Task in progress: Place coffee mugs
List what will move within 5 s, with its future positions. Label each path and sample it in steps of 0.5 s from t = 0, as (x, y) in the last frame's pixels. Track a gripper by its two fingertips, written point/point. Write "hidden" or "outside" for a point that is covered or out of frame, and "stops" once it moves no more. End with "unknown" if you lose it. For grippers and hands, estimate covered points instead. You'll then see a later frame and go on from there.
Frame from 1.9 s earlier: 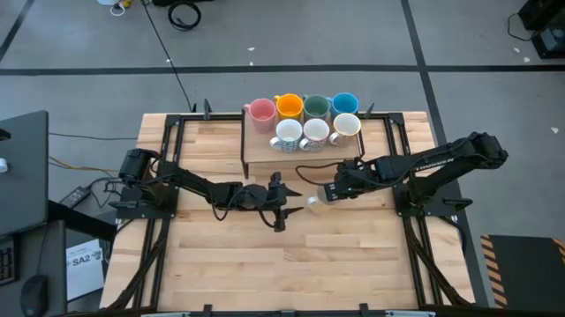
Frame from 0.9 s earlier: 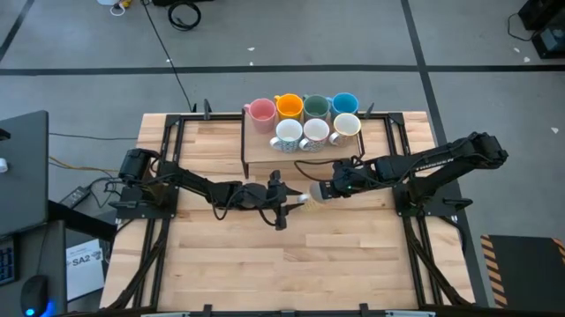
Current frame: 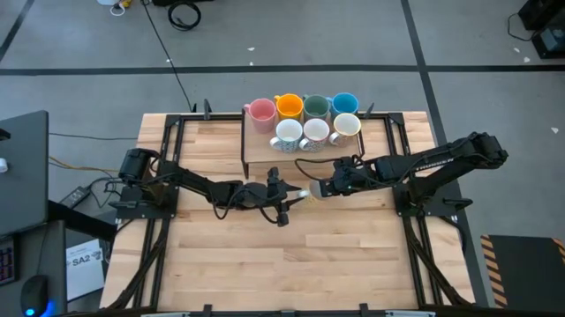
white mug with yellow pattern: (313, 193) (313, 192) (313, 192) (313, 192) (313, 193) (311, 194) (307, 194) (304, 190) (301, 187) (291, 176) (277, 165)
robot's left gripper: (302, 189)/(304, 197) (302, 190)/(303, 194) (302, 190)/(303, 194) (302, 190)/(303, 193) (301, 191)/(302, 194) (300, 194)/(301, 198) (299, 191)/(300, 195) (297, 190)/(298, 194) (292, 185)/(293, 189) (282, 174)/(283, 178) (268, 161)/(270, 165)

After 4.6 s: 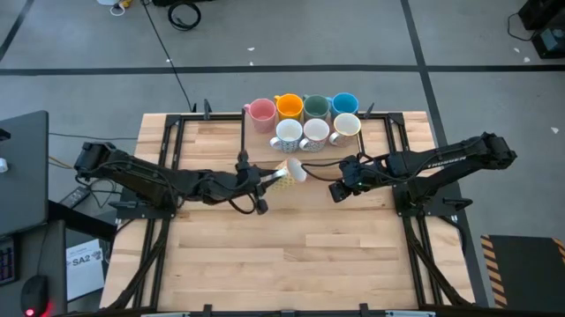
white mug with yellow pattern: (289, 173) (275, 163) (257, 144) (252, 135) stops
robot's left gripper: (279, 171)/(281, 175) (265, 159)/(267, 163) (245, 142)/(248, 145) (241, 131)/(244, 134) stops
robot's right gripper: (331, 191)/(337, 188) (332, 193)/(337, 190) (332, 193)/(337, 191) (331, 193)/(337, 190) (317, 187)/(321, 183) (301, 156)/(302, 149) (282, 131)/(283, 122) (270, 133)/(270, 124) (269, 136)/(268, 127) (266, 141)/(264, 133) (263, 142)/(261, 133)

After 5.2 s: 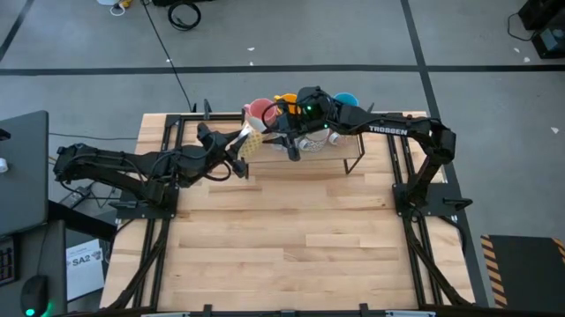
white mug with yellow pattern: (252, 138) (254, 139) (255, 137) (256, 136) (257, 135) (258, 134) (259, 131) (261, 129) stops
robot's left gripper: (244, 131)/(247, 134) (244, 132)/(247, 135) (243, 132)/(247, 136) (242, 131)/(246, 135) (229, 131)/(233, 135) (228, 128)/(231, 131) (238, 132)/(241, 135) (237, 127)/(240, 130) (236, 121)/(240, 124) (240, 125)/(243, 128) (243, 123)/(246, 126)
robot's right gripper: (263, 142)/(261, 134) (263, 142)/(262, 140) (263, 142)/(263, 139) (265, 140)/(264, 139) (267, 142)/(266, 141) (267, 141)/(267, 140) (269, 138)/(269, 137) (270, 136)/(269, 135) (272, 139)/(271, 137) stops

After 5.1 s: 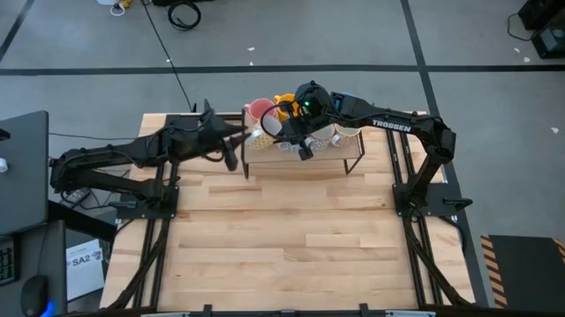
robot's left gripper: (248, 127)/(251, 131) (251, 132)/(254, 139) (252, 132)/(255, 140) (251, 128)/(257, 141) (254, 127)/(260, 138) (256, 132)/(258, 136) (257, 134)/(258, 137) stops
robot's right gripper: (273, 142)/(273, 140) (273, 142)/(273, 140) (273, 142)/(273, 140) (273, 142)/(273, 140) (273, 142)/(273, 141) (274, 142)/(273, 141) (274, 143)/(273, 141) (273, 142)/(272, 139) (274, 143)/(271, 137) (275, 141)/(272, 132) (279, 134)/(277, 125)

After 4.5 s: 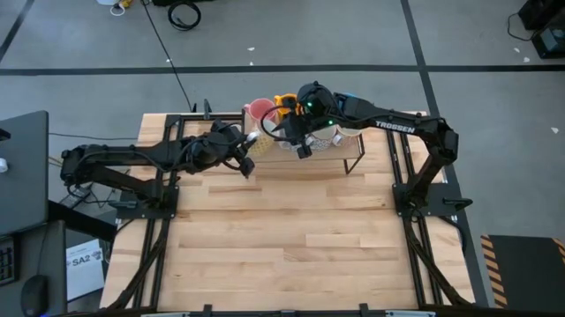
robot's left gripper: (254, 137)/(256, 139) (254, 137)/(257, 139) (255, 140)/(257, 143) (252, 143)/(255, 145) (252, 143)/(255, 145) (255, 145)/(258, 147) (254, 150)/(257, 152) (255, 151)/(259, 154) (255, 149)/(258, 151) (252, 147)/(259, 151) (249, 147)/(258, 153)

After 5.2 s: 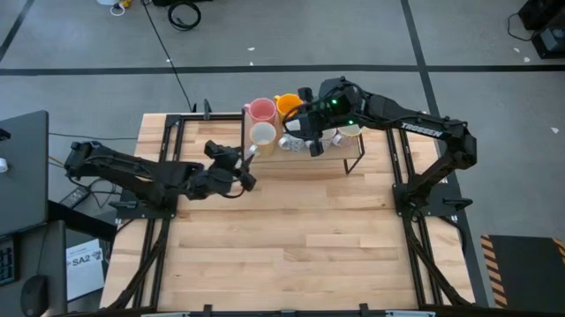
robot's left gripper: (246, 147)/(254, 154) (226, 142)/(232, 153) (193, 140)/(197, 151) (210, 166)/(212, 177) (217, 169)/(219, 180) (213, 164)/(216, 174) stops
robot's right gripper: (284, 133)/(282, 124) (316, 130)/(316, 119) (371, 146)/(368, 136) (379, 162)/(375, 153) (361, 170)/(359, 162) (362, 175)/(360, 167) (364, 176)/(362, 168) (355, 180)/(353, 173) (350, 171)/(351, 164) stops

